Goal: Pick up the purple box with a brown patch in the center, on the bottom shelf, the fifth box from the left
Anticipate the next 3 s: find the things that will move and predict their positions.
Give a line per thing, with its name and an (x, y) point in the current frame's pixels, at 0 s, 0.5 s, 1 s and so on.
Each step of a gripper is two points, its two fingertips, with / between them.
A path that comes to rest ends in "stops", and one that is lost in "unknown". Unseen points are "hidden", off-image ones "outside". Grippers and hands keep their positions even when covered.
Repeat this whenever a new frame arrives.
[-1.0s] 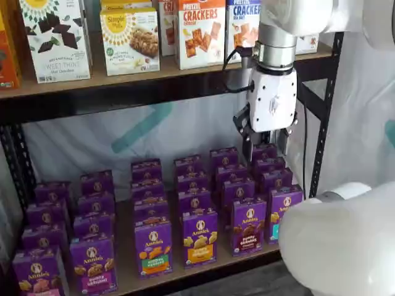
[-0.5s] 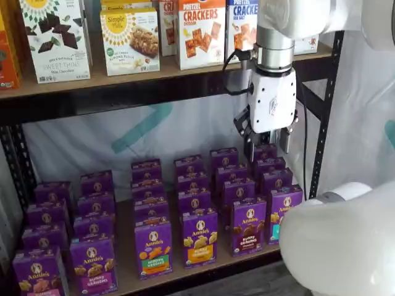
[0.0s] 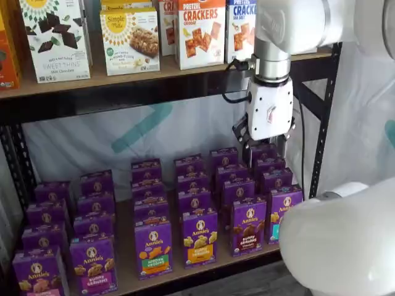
white robot gripper with black fingers: (248, 168)/(281, 160) (243, 188)/(275, 180) (240, 210)/(270, 203) (238, 226)/(268, 220) (236, 233)/(265, 228) (236, 233)/(265, 227) (236, 230)/(265, 224)

